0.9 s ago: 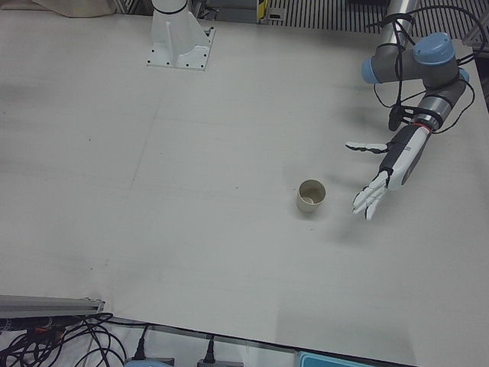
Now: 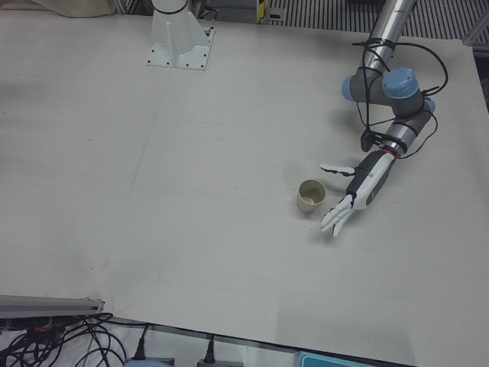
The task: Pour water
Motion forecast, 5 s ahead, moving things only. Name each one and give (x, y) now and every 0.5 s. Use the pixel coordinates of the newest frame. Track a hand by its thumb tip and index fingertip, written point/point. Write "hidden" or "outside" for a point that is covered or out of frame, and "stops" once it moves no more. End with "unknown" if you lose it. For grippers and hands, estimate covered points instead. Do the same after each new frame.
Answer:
beige cup: (310, 196) (309, 196) (308, 196) (306, 196) (293, 186) (280, 177) (273, 170) (272, 166) (272, 164) (270, 163) (224, 161)
right robot hand: (320, 166)/(322, 224) (312, 167)/(313, 217) (305, 168)/(305, 210) (297, 169)/(297, 203) (282, 165)/(283, 194) (267, 160)/(269, 185) (259, 156)/(261, 179) (256, 151)/(260, 175) (256, 149)/(261, 173) (254, 148)/(260, 172) (211, 146)/(211, 170)

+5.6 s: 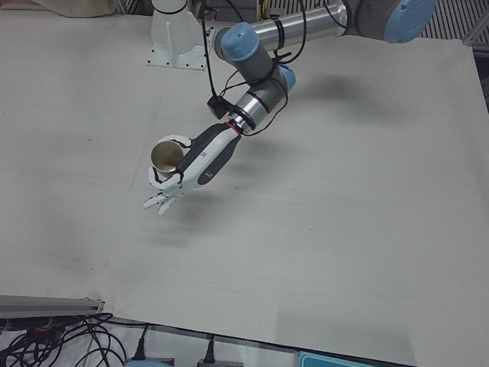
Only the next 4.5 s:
beige cup: (167, 159) (127, 144) (86, 130) (80, 125) (111, 131) (154, 141) (213, 156) (272, 172) (308, 182) (314, 186)
right robot hand: (157, 143)/(151, 168) (118, 128)/(107, 152) (79, 114)/(64, 137) (73, 109)/(58, 131) (104, 114)/(91, 138) (145, 125)/(136, 148) (202, 142)/(198, 164) (259, 159)/(261, 179) (294, 170)/(298, 190) (300, 174)/(304, 193)

